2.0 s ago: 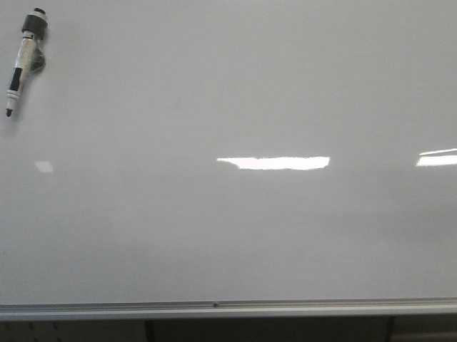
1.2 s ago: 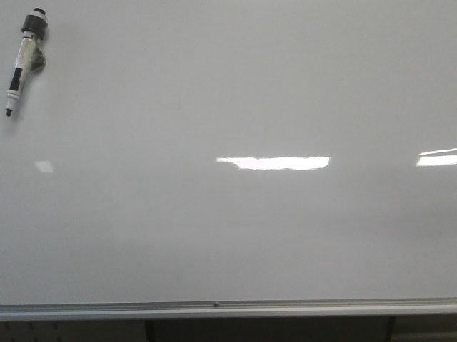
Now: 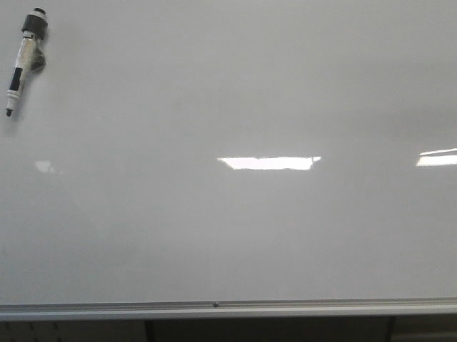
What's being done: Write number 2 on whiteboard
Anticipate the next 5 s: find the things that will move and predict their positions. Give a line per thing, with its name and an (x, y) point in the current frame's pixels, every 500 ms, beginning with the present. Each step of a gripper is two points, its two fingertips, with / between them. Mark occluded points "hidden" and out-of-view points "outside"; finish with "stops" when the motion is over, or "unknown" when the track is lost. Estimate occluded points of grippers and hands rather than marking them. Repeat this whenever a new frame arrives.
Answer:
black and white whiteboard marker with taped magnet: (26, 61) (26, 61) (26, 61) (26, 61) (26, 61) (26, 61) (26, 61) (26, 62) (22, 25) (42, 1) (72, 1)
left gripper: outside outside outside outside (33, 64)/(21, 21) (49, 78)/(43, 43) (44, 88)/(52, 61) (33, 88)/(48, 63) (17, 47)/(26, 29) (26, 22)/(35, 6) (56, 28)/(68, 9)

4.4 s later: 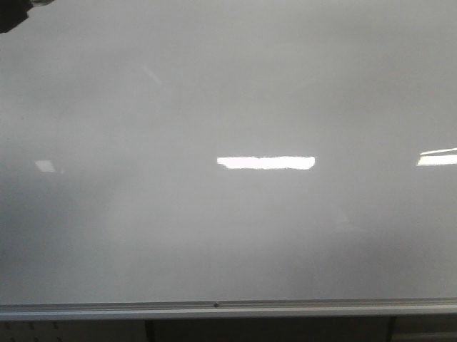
black and white whiteboard marker with taped magnet: (34, 1) (64, 1) (94, 1) (128, 2) (212, 4) (314, 7) (389, 12) (370, 20) (351, 28) (346, 38) (374, 55)
left gripper: (19, 21)/(27, 6) (48, 26)/(60, 8) (78, 32)/(93, 11) (106, 37)/(123, 13) outside outside outside outside outside outside outside
right gripper: outside outside outside outside outside outside (422, 18)/(416, 4) (397, 26)/(391, 11) (371, 35)/(367, 19) (362, 47)/(358, 30) (392, 71)/(387, 48)

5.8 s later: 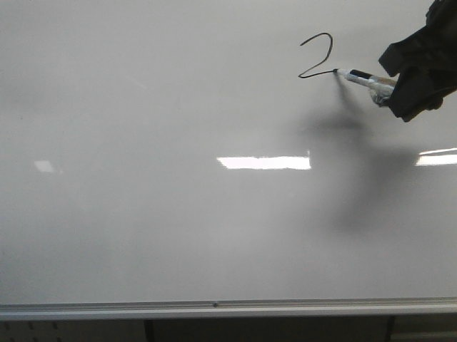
black and white whiteboard marker with taped magnet: (380, 85) (382, 15) (342, 40) (341, 40) (319, 44) (283, 52) hidden hidden (2, 44) (2, 55) (2, 57)
left gripper: outside outside (164, 9)/(176, 0) (278, 97)/(293, 48) (256, 85)/(271, 53) (216, 85)/(232, 57) outside outside outside (6, 92)/(19, 67) (8, 99)/(14, 68)
right gripper: (398, 113)/(387, 66) (421, 47)/(417, 18) (420, 74)/(416, 16) (420, 74)/(415, 15) (433, 73)/(428, 17) (456, 75)/(450, 21) outside outside outside outside outside

